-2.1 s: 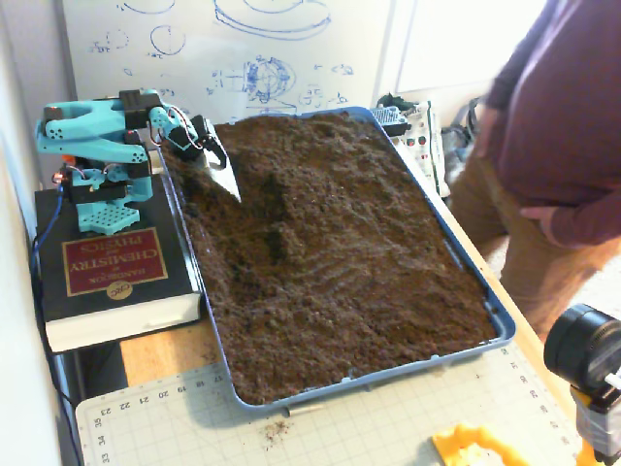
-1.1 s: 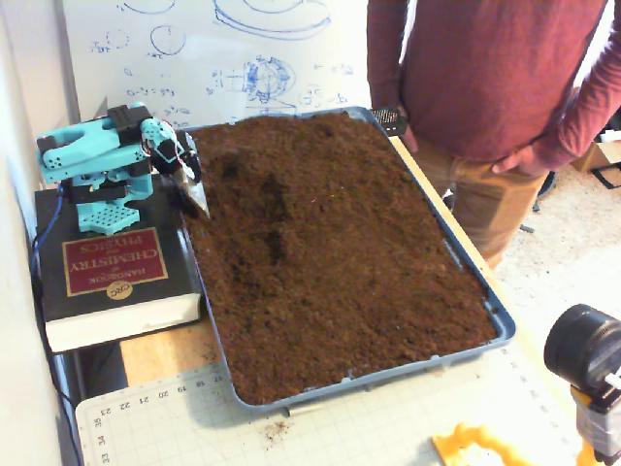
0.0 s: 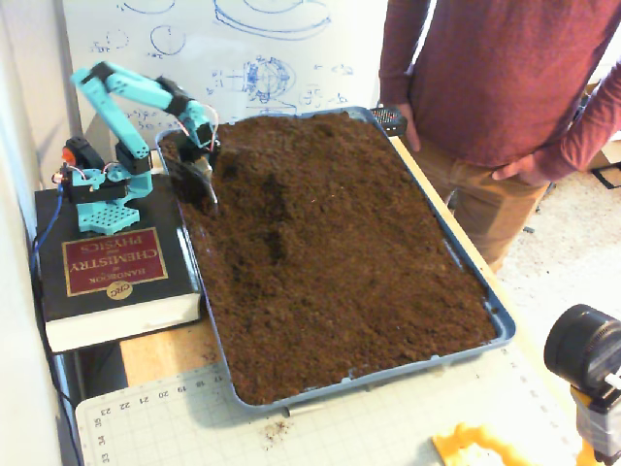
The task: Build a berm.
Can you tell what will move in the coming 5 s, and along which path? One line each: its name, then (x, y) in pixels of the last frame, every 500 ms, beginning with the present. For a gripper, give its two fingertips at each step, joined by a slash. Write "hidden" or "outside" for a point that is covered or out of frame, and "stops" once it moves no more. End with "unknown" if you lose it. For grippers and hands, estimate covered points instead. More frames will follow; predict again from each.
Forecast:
metal scoop blade: (203, 179) (219, 174) (243, 158) (232, 159) (198, 180) (233, 174) (261, 164) (260, 159) (247, 169) (238, 211) (240, 243)
robot gripper: (211, 172)/(204, 176) (226, 167)/(220, 171) (250, 152)/(243, 156) (240, 154)/(233, 157) (208, 173)/(201, 176) (241, 168)/(234, 172) (269, 160)/(262, 163) (268, 156)/(261, 158) (254, 163)/(248, 166) (245, 202)/(239, 206) (246, 235)/(240, 239)

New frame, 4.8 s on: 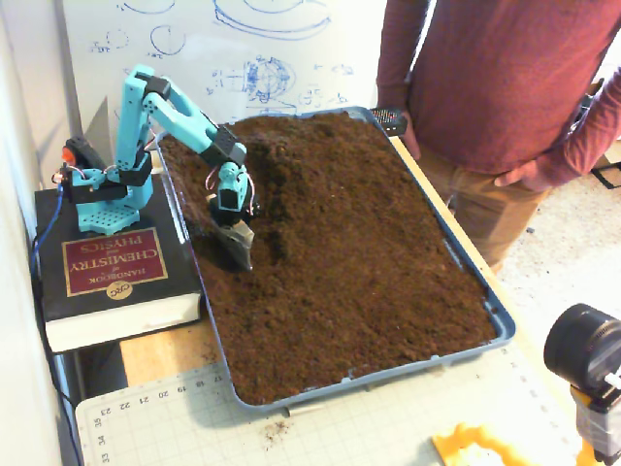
metal scoop blade: (236, 242) (245, 245) (257, 247) (286, 221) (307, 189) (331, 154) (373, 132) (384, 175) (373, 218) (348, 214) (330, 209)
robot gripper: (243, 234)/(236, 238) (252, 237)/(245, 241) (263, 238)/(256, 242) (292, 212)/(286, 217) (313, 182)/(307, 186) (335, 146)/(328, 151) (377, 125)/(372, 130) (387, 168)/(382, 173) (379, 214)/(373, 217) (356, 210)/(349, 214) (340, 206)/(332, 209)

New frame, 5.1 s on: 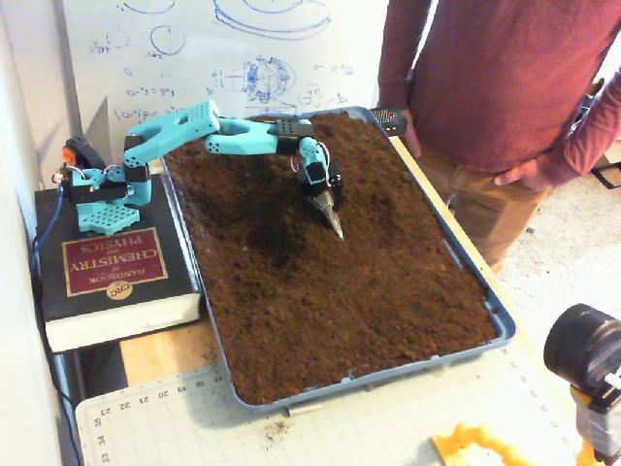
metal scoop blade: (327, 208) (319, 194) (348, 154) (356, 165) (364, 175) (341, 178) (321, 177) (320, 154) (342, 109) (358, 132) (343, 158)
robot gripper: (337, 205)/(329, 208) (328, 190)/(320, 192) (355, 148)/(348, 151) (360, 159)/(355, 163) (366, 171)/(361, 175) (346, 173)/(340, 177) (329, 172)/(322, 175) (328, 149)/(321, 153) (345, 100)/(340, 105) (362, 127)/(357, 131) (347, 155)/(342, 159)

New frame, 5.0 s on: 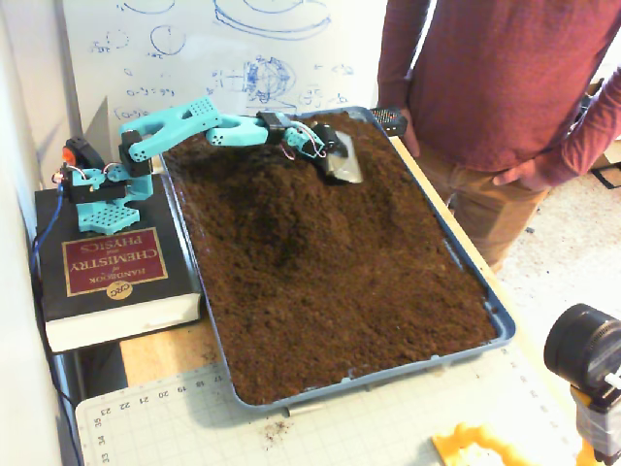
metal scoop blade: (343, 158) (327, 160) (314, 161) (313, 157) (324, 145) (336, 134) (328, 146) (317, 156) (295, 154) (279, 138) (220, 149)
robot gripper: (347, 155)/(342, 159) (333, 155)/(326, 159) (322, 155)/(315, 159) (320, 150)/(313, 154) (329, 138)/(323, 142) (338, 125)/(332, 130) (330, 137)/(324, 142) (319, 148)/(314, 152) (301, 147)/(295, 151) (286, 130)/(279, 134) (229, 141)/(222, 144)

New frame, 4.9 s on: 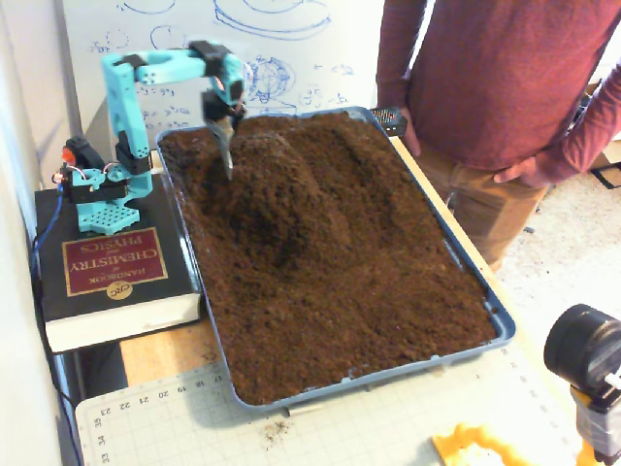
metal scoop blade: (223, 144) (205, 170) (208, 187) (225, 197) (238, 201) (245, 195) (248, 190) (237, 182) (226, 173) (223, 160) (226, 148)
robot gripper: (233, 136)/(225, 139) (215, 162)/(207, 164) (217, 178)/(210, 181) (234, 189)/(227, 192) (246, 193)/(240, 197) (253, 188)/(247, 192) (257, 183)/(250, 187) (244, 174)/(237, 179) (232, 166)/(225, 171) (229, 153)/(222, 158) (233, 141)/(226, 145)

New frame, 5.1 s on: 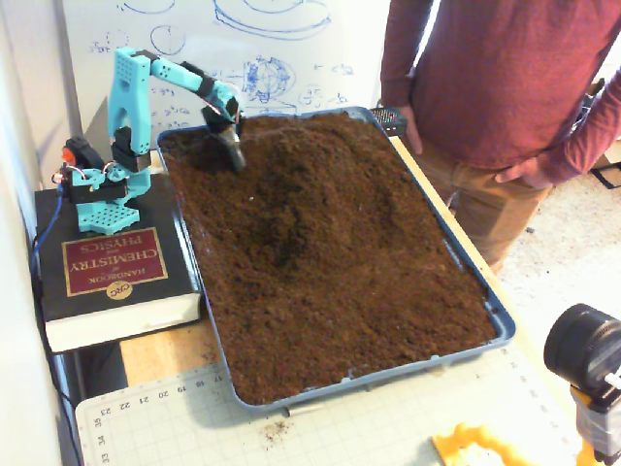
metal scoop blade: (231, 147) (262, 137) (276, 123) (284, 85) (366, 130) (359, 174) (351, 178) (332, 179) (324, 172) (319, 163) (315, 156)
robot gripper: (238, 140)/(231, 144) (269, 130)/(262, 134) (284, 115)/(278, 119) (288, 81)/(282, 85) (365, 120)/(360, 126) (362, 169)/(357, 173) (353, 173)/(347, 177) (336, 175)/(330, 178) (328, 167)/(322, 171) (324, 157)/(317, 161) (320, 149)/(313, 154)

